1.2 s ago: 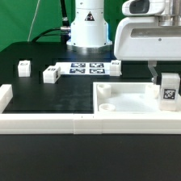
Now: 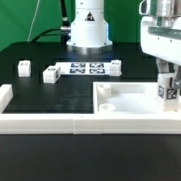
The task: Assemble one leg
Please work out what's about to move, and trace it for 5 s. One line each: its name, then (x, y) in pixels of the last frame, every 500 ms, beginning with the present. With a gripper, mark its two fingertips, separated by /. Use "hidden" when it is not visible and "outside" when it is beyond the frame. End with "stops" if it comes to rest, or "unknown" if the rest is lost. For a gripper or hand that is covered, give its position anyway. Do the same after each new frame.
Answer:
gripper: (166, 82)/(174, 86) (168, 82)/(173, 87) (163, 81)/outside (159, 82)/outside (153, 84)/outside (154, 84)/outside (162, 84)/(178, 84) (160, 83)/(175, 85) (163, 81)/(171, 85) (166, 82)/(167, 86) (165, 80)/(166, 88)

